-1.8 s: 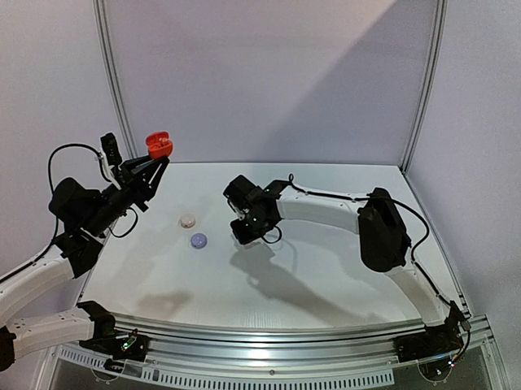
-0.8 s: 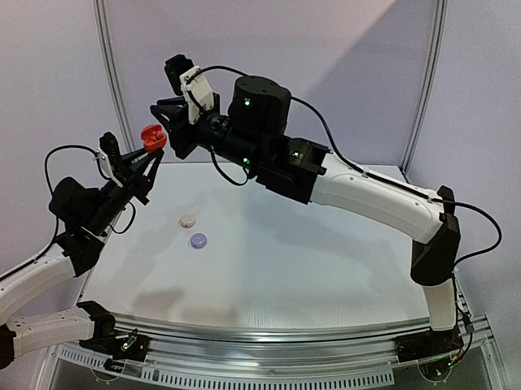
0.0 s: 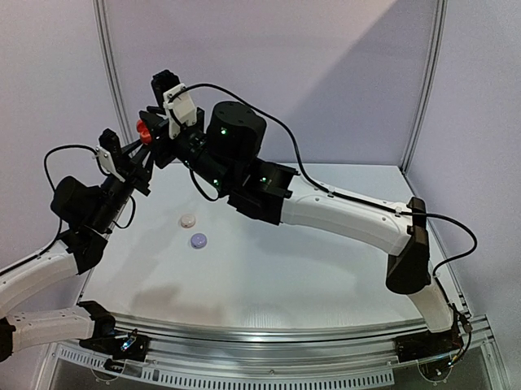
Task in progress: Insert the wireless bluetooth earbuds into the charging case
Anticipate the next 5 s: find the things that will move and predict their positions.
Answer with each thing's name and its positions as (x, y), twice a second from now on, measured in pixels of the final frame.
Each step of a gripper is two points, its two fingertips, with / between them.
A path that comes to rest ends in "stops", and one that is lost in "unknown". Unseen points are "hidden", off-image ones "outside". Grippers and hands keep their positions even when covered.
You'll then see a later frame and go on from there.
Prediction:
robot's right gripper: (142, 115)/(147, 111) (143, 122)/(148, 119) (144, 123)/(149, 120) (145, 126)/(150, 122) (145, 126)/(150, 122) (145, 127)/(149, 123) (147, 121)/(152, 118) (146, 119)/(151, 115) (142, 120)/(146, 116) stops

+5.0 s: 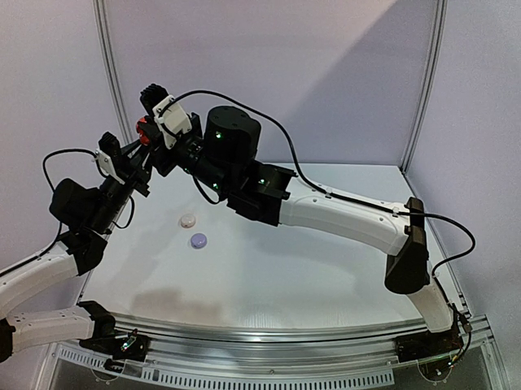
robot's right gripper: (142, 124)/(147, 120) (142, 125)/(147, 121) (141, 129)/(147, 123) (141, 129)/(147, 123) (142, 127)/(146, 124) (143, 125)/(147, 122) (141, 113)/(146, 110) (251, 96)/(256, 95) (302, 230)/(305, 230) (308, 262)/(312, 261) (300, 262)/(310, 261)

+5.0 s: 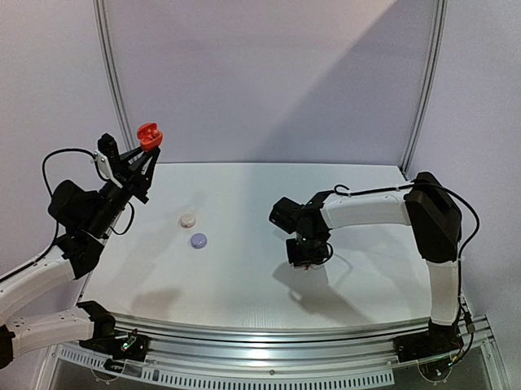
red charging case: (150, 136) (150, 137) (150, 137) (152, 138) (153, 139) (153, 139) (153, 139) (154, 139) (161, 139) (157, 127) (141, 143)
red earbud: (307, 266) (306, 264) (306, 264) (306, 264) (306, 264) (307, 265) (306, 265) (299, 251) (256, 160) (246, 109) (181, 91)
robot's left gripper: (151, 145)/(157, 148) (152, 145)/(158, 149) (152, 145)/(158, 149) (154, 147)/(160, 151) (154, 147)/(160, 151) (154, 147)/(160, 151) (154, 147)/(160, 151) (154, 147)/(160, 151) (161, 146)/(167, 150) (157, 131)/(164, 136) (141, 149)/(149, 154)
robot's right gripper: (300, 262)/(310, 261) (295, 247)/(314, 246) (301, 253)/(315, 255) (302, 259)/(311, 261) (302, 263)/(309, 263) (301, 263)/(307, 262) (302, 264)/(306, 264) (296, 250)/(300, 250) (254, 150)/(258, 148) (241, 99)/(245, 97) (179, 75)/(185, 72)

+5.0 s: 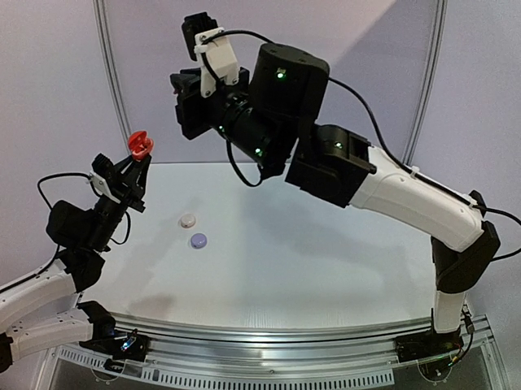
red charging case: (140, 145) (129, 151) (145, 155) (159, 159) (157, 161) (155, 162) (154, 162) (153, 162) (153, 162) hidden hidden
robot's left gripper: (141, 151)/(149, 155) (128, 156)/(136, 160) (159, 167)/(166, 171) (161, 167)/(168, 171) (157, 165)/(165, 171) (154, 164)/(162, 170) stops
robot's right gripper: (175, 77)/(182, 75) (139, 122)/(145, 119) (146, 160)/(151, 156) (159, 139)/(165, 135) (156, 145)/(161, 142) (151, 151)/(156, 148) (151, 154)/(156, 151) (152, 156)/(157, 153) (151, 158)/(155, 154) stops

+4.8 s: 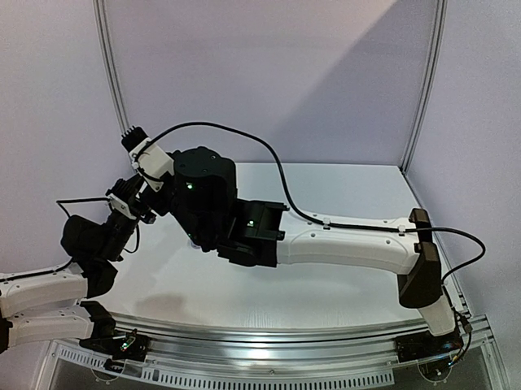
robot's right gripper: (148, 160)/(153, 156) (148, 161)/(152, 157) (146, 162)/(151, 157) (143, 168)/(149, 163) (143, 166)/(148, 161) (142, 165)/(148, 159) (140, 163)/(148, 157) (138, 162)/(147, 154) stops

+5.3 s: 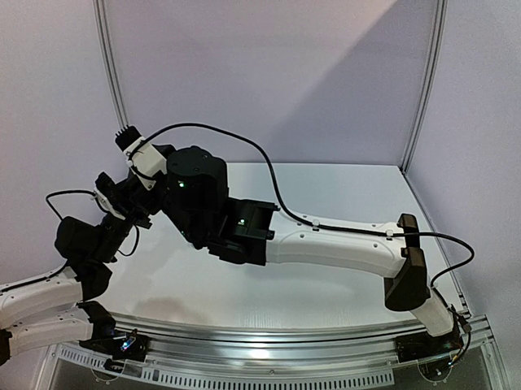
red charging case: hidden hidden hidden hidden hidden hidden hidden hidden hidden (167, 185) (185, 206)
red earbud: hidden hidden hidden hidden hidden hidden hidden hidden hidden (165, 189) (185, 211)
robot's left gripper: (150, 168)/(157, 172) (151, 168)/(158, 173) (152, 169)/(158, 174) (154, 170)/(160, 175) (155, 171)/(161, 176) (155, 172)/(161, 176) (155, 172)/(160, 176) (154, 171)/(160, 176) (153, 171)/(159, 176) (169, 191)/(174, 199) (179, 198)/(183, 206)
robot's right gripper: (134, 164)/(155, 147) (133, 165)/(155, 147) (131, 168)/(155, 147) (128, 169)/(153, 148) (128, 169)/(153, 148) (127, 167)/(153, 144) (126, 168)/(154, 145) (129, 156)/(159, 132) (141, 135)/(164, 119) (167, 134)/(190, 124) (160, 178)/(176, 169)

